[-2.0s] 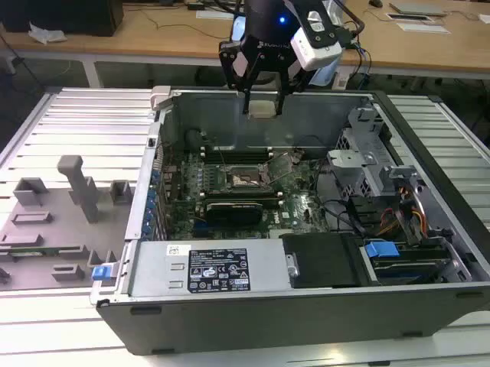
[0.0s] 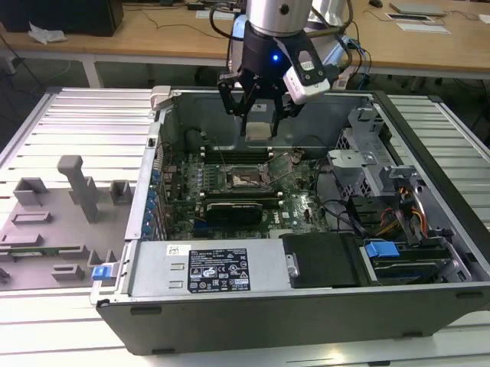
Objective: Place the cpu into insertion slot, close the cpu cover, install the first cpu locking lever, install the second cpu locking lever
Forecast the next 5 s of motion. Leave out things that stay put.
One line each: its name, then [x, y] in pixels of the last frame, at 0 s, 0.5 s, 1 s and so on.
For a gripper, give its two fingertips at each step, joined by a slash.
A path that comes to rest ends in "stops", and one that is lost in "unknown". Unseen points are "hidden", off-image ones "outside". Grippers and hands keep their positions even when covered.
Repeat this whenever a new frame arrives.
silver square CPU: [258, 131] [257, 137] [256, 142] [256, 146] [256, 148] [256, 151] [256, 152] [257, 153] [257, 154] stops
gripper: [271, 134]/[245, 133] [270, 140]/[244, 139] [269, 145]/[244, 144] [269, 149]/[245, 146] [270, 154]/[246, 148] [270, 155]/[247, 149] [271, 157]/[248, 149] [271, 158]/[249, 149] [271, 161]/[251, 149] [271, 163]/[253, 150] [270, 167]/[255, 153]

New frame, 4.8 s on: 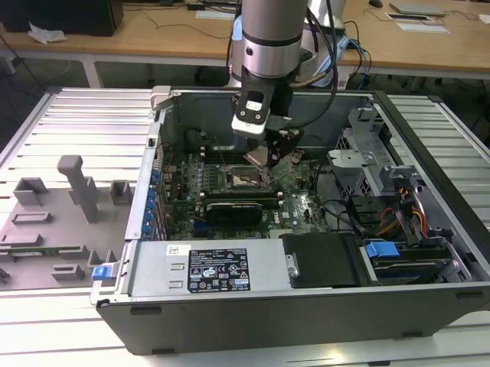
gripper: [271, 165]/[254, 152] [269, 168]/[254, 154] [267, 168]/[252, 154] [265, 170]/[252, 155] [265, 171]/[253, 156] [264, 173]/[255, 157] [263, 174]/[256, 158] [263, 176]/[257, 159] [262, 177]/[257, 160] [260, 175]/[256, 159] [258, 175]/[254, 158]

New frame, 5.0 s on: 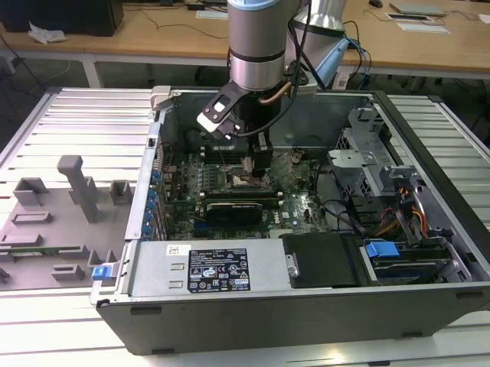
silver square CPU: [254, 164] [253, 165] [251, 167] [250, 169] [250, 169] [249, 168] [248, 169] [246, 171] stops
gripper: [258, 175]/[254, 158] [256, 175]/[252, 159] [255, 177]/[251, 161] [253, 179]/[249, 163] [252, 178]/[249, 162] [252, 177]/[248, 161] [250, 178]/[247, 162] [249, 180]/[246, 164] [248, 181]/[246, 166] stops

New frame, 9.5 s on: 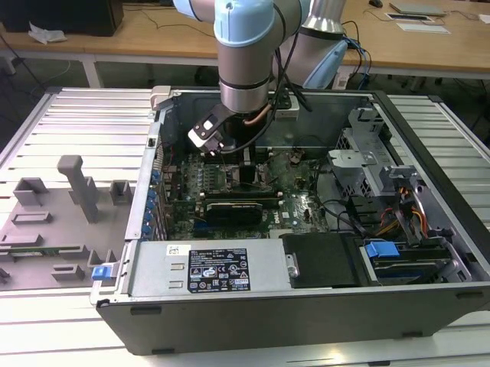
gripper: [247, 186]/[245, 167] [247, 186]/[245, 167] [247, 184]/[245, 166] [247, 184]/[246, 166] [247, 183]/[246, 168] [246, 179]/[246, 173] [246, 176]/[246, 176] [246, 175]/[246, 174] [247, 175]/[246, 175] [247, 173]/[247, 172] [247, 169]/[247, 168]

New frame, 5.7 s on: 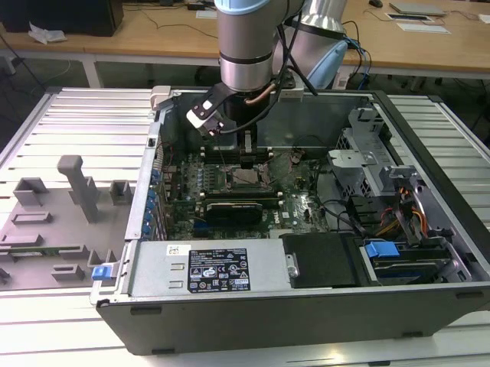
gripper: [247, 167]/[247, 167] [247, 167]/[247, 167] [247, 167]/[247, 167] [248, 164]/[248, 164] [248, 160]/[248, 160] [248, 157]/[248, 157] [251, 156]/[251, 156] [258, 156]/[258, 156] [271, 157]/[271, 156] [283, 157]/[283, 157] [301, 157]/[301, 157]

